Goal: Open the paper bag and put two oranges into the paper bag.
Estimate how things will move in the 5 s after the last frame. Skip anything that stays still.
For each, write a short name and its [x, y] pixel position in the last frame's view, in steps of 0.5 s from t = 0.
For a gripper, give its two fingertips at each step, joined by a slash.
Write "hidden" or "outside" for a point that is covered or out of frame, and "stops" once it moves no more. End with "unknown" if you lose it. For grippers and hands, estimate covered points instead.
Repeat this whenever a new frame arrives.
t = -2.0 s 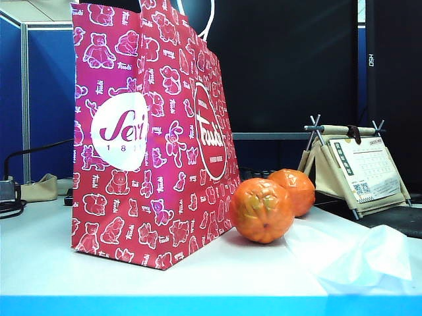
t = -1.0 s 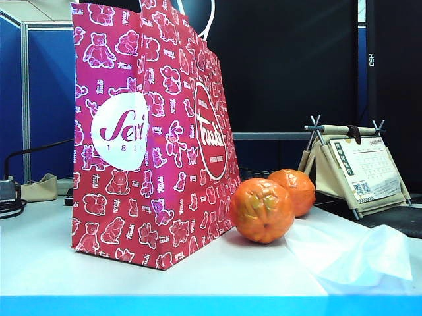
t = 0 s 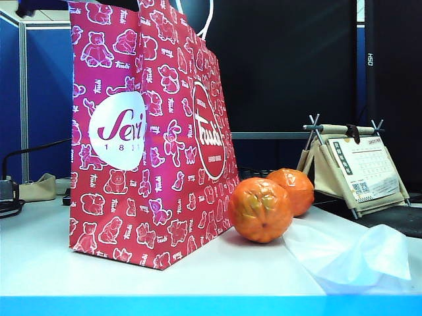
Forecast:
red patterned paper bag: [152, 135] [152, 135] [150, 135] [144, 134] [145, 132] [140, 129] [137, 127] [133, 127] [129, 127] [129, 133] [130, 135]
orange with a greenish patch: [262, 210] [262, 210] [262, 210] [262, 210] [262, 210] [262, 210] [262, 210] [256, 209] [251, 207] [240, 193] [241, 115]
white drawstring pouch: [344, 248] [344, 248] [344, 248] [345, 248] [353, 248] stops
left gripper: outside [89, 37]/[129, 14] [98, 63]/[132, 34] [100, 63]/[118, 47] [99, 53]/[104, 50] [90, 53]/[94, 50] [84, 53]/[88, 50] [80, 53]/[84, 51] [77, 54]/[80, 51] [78, 50]/[82, 47] [78, 48]/[82, 46]
right gripper: outside outside outside outside [315, 57]/[357, 109] [263, 173]/[317, 179] [242, 173]/[294, 182] [231, 190]/[282, 199] [221, 203]/[271, 211] [212, 187]/[261, 197] [216, 105]/[264, 124]

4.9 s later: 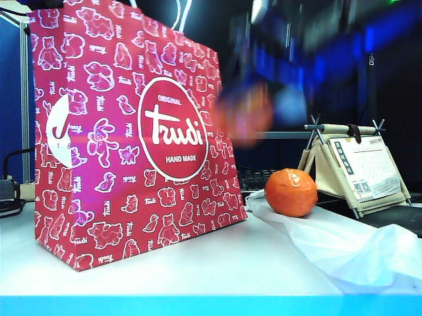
red patterned paper bag: [130, 134] [129, 135] [129, 136] [127, 136] [126, 135] [125, 134] [128, 133] [125, 129] [120, 127] [117, 127] [114, 126]
orange with a greenish patch: [241, 115] hidden hidden hidden hidden hidden hidden hidden hidden hidden [139, 2]
left gripper: [78, 48]/[82, 45] [77, 49]/[81, 46] [74, 49]/[78, 46] [69, 49]/[73, 46] [66, 49]/[70, 46] [66, 47]/[70, 45] [72, 47]/[76, 45] [75, 43]/[79, 40] [75, 39]/[79, 36] stops
right gripper: [216, 105]/[264, 124] outside outside outside outside outside outside outside outside outside [120, 0]/[153, 15]

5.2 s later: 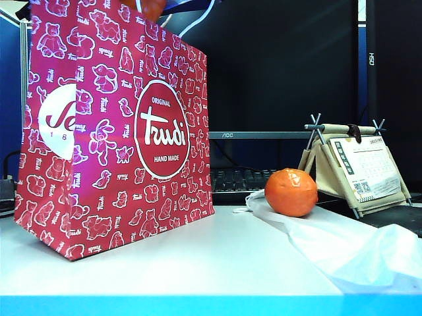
plain orange: [291, 192] [291, 192] [291, 192] [291, 192] [291, 192] [291, 192] [288, 192] [278, 190] [265, 188] [253, 187] [251, 186]
white drawstring pouch: [355, 248] [355, 248] [355, 248] [355, 248] [355, 248] [355, 248] [353, 248] [343, 246] [321, 244] [263, 240] [244, 237]
right gripper: [120, 0]/[153, 15] [115, 1]/[157, 21] outside outside [272, 115]/[313, 115] [258, 139]/[301, 155] [268, 173]/[311, 183] [261, 184]/[304, 193] [250, 186]/[289, 197] [251, 192]/[272, 200] [224, 182]/[258, 197]

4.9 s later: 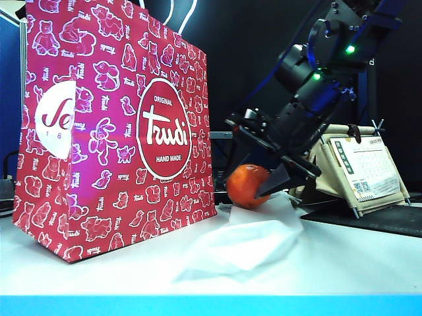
plain orange: [249, 186] [255, 186] [256, 187] [254, 187] [244, 187] [242, 186] [233, 184] [236, 99] hidden hidden hidden
white drawstring pouch: [248, 238] [232, 234] stops
right gripper: [223, 182]/[255, 197] [227, 181]/[269, 196] [237, 179]/[280, 191] [234, 173]/[276, 184] [222, 176]/[266, 188] [219, 187]/[260, 200] [210, 184]/[251, 197] [216, 91]/[259, 107] outside outside outside

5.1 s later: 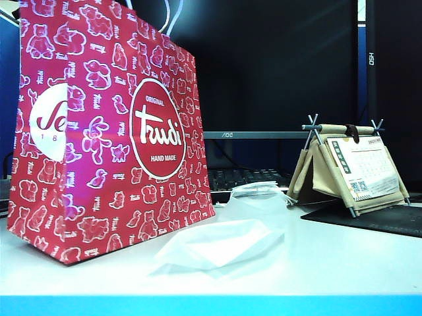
red patterned paper bag: [107, 129] [106, 133] [120, 123] [121, 115] [116, 111] [121, 110] [120, 113] [133, 97] [143, 87] [152, 79] [136, 31]
left gripper: [64, 36]/[68, 33] [66, 35]/[70, 33] [74, 30]/[78, 27] [76, 22]/[80, 19] [77, 16]/[81, 13] [78, 15]/[82, 12] [77, 15]/[81, 13] [88, 7]/[92, 5] outside outside outside

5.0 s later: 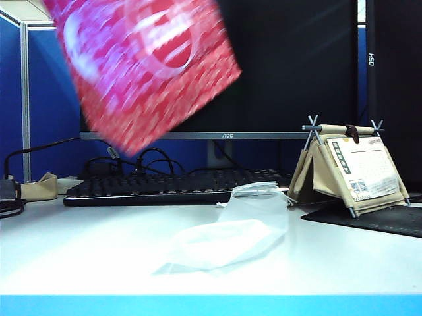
red patterned paper bag: [135, 28] [120, 27] [115, 49] [109, 34] [84, 82] [84, 65] [70, 112] [72, 126] stops

